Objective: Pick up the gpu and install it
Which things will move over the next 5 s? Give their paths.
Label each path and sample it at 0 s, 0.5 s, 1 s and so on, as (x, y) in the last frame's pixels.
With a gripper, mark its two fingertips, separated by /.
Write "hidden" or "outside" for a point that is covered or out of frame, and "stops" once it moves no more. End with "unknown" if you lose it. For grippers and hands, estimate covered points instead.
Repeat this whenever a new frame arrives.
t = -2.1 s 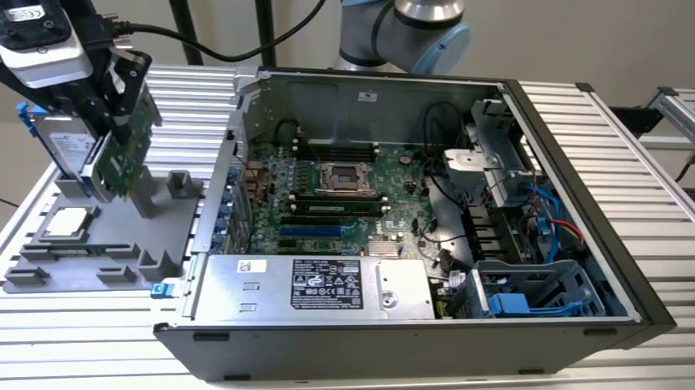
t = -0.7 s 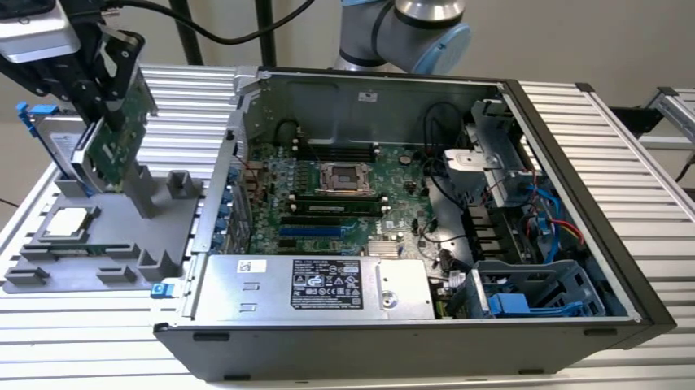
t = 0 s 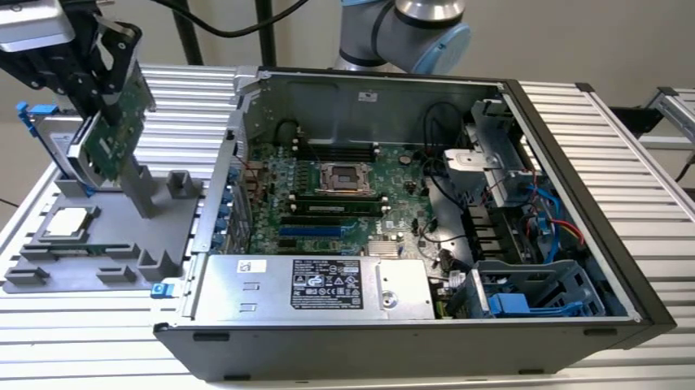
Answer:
green graphics card: (110, 127) (107, 122) (105, 118) (102, 114) (100, 112) (102, 112) (108, 112) (114, 112) (119, 113) (125, 113) (131, 113)
gripper: (104, 120)/(104, 120) (101, 116)/(101, 116) (99, 112)/(99, 112) (97, 108)/(97, 108) (96, 105)/(96, 105) (96, 105)/(96, 105) (103, 106)/(103, 106) (109, 106)/(109, 106) (115, 106)/(115, 106) (121, 106)/(121, 106) (127, 106)/(127, 106)

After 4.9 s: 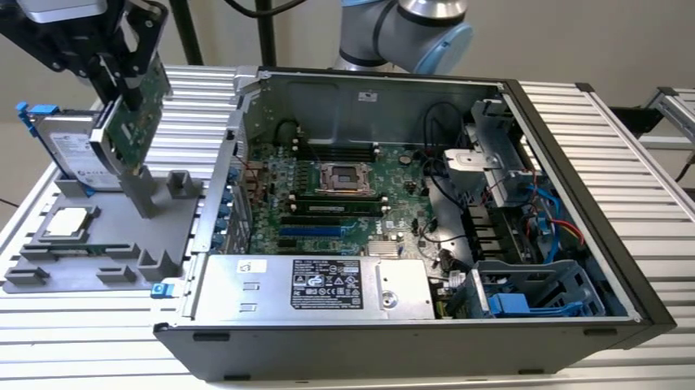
green graphics card: (130, 113) (136, 113) (141, 114) (146, 114) (149, 114) (153, 113) (156, 113) (160, 113) (163, 113) (167, 114) (170, 114)
gripper: (125, 106)/(125, 106) (131, 106)/(131, 106) (137, 106)/(137, 106) (142, 106)/(142, 106) (146, 106)/(146, 106) (150, 106)/(150, 106) (154, 106)/(154, 106) (159, 106)/(159, 106) (162, 106)/(162, 106) (165, 106)/(165, 106) (168, 106)/(168, 106)

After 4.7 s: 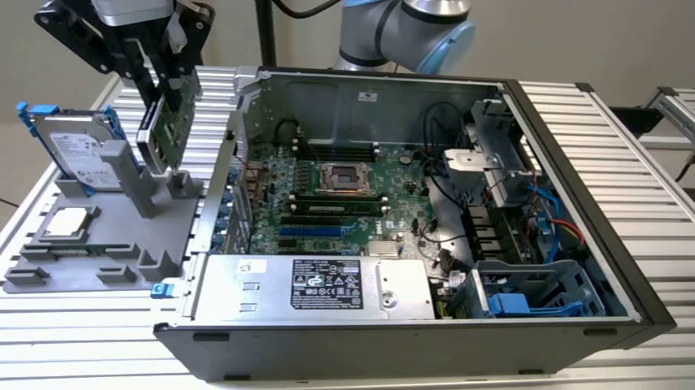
green graphics card: (168, 114) (171, 114) (173, 114) (176, 115) (178, 115) (181, 115) (183, 115) (187, 116) (190, 116) (195, 116) (199, 116)
gripper: (166, 106)/(166, 106) (169, 106)/(169, 106) (171, 106)/(171, 106) (174, 106)/(174, 106) (177, 107)/(177, 107) (179, 107)/(179, 107) (182, 107)/(182, 107) (185, 107)/(185, 107) (189, 107)/(189, 107) (194, 107)/(194, 107) (198, 107)/(198, 107)

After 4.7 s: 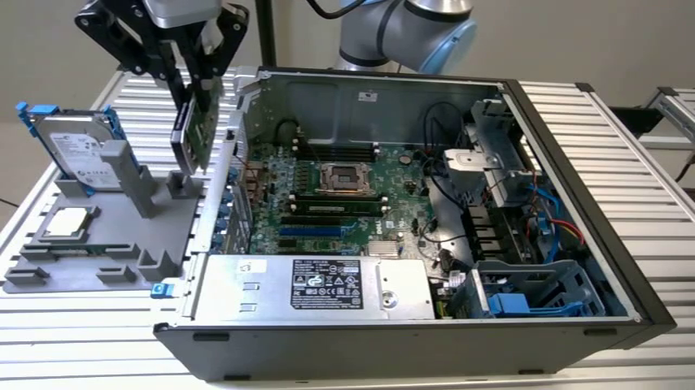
green graphics card: (197, 116) (200, 116) (204, 116) (208, 116) (211, 116) (215, 116) (219, 116) (222, 116) (226, 116) (229, 117) (232, 117)
gripper: (196, 107)/(196, 107) (200, 107)/(200, 107) (204, 107)/(204, 107) (208, 107)/(208, 107) (212, 107)/(212, 107) (216, 107)/(216, 107) (220, 107)/(220, 107) (223, 107)/(223, 107) (227, 107)/(227, 107) (230, 107)/(230, 107) (233, 107)/(233, 107)

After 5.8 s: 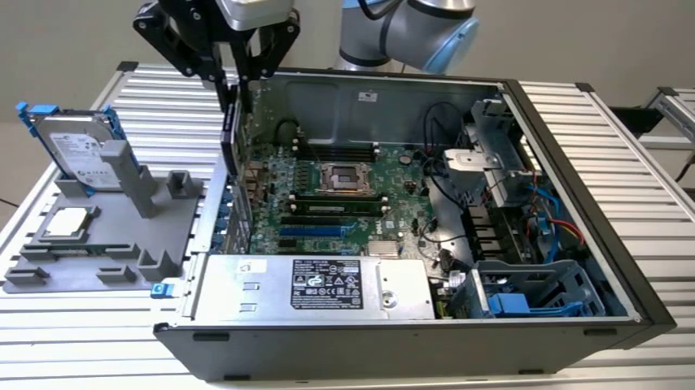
green graphics card: (237, 117) (241, 117) (245, 117) (249, 117) (254, 117) (258, 117) (263, 117) (268, 117) (272, 117) (277, 117) (284, 117)
gripper: (239, 107)/(239, 107) (242, 108)/(242, 108) (247, 108)/(247, 108) (251, 108)/(251, 108) (256, 108)/(256, 108) (260, 108)/(260, 108) (265, 108)/(265, 108) (269, 108)/(269, 108) (274, 108)/(274, 108) (279, 108)/(279, 108) (286, 108)/(286, 108)

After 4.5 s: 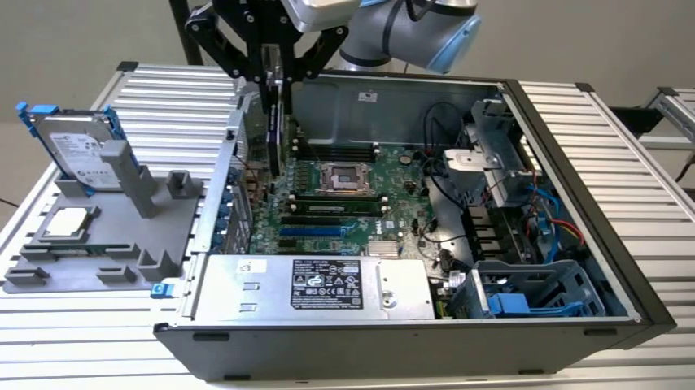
green graphics card: (277, 117) (284, 117) (290, 117) (297, 117) (303, 117) (309, 117) (311, 117) (313, 117) (316, 117) (321, 118) (326, 118)
gripper: (279, 108)/(279, 108) (286, 108)/(286, 108) (292, 108)/(292, 108) (298, 108)/(298, 108) (304, 108)/(304, 108) (309, 109)/(309, 109) (312, 109)/(312, 109) (313, 109)/(313, 109) (316, 109)/(316, 109) (320, 109)/(320, 109) (324, 109)/(324, 109)

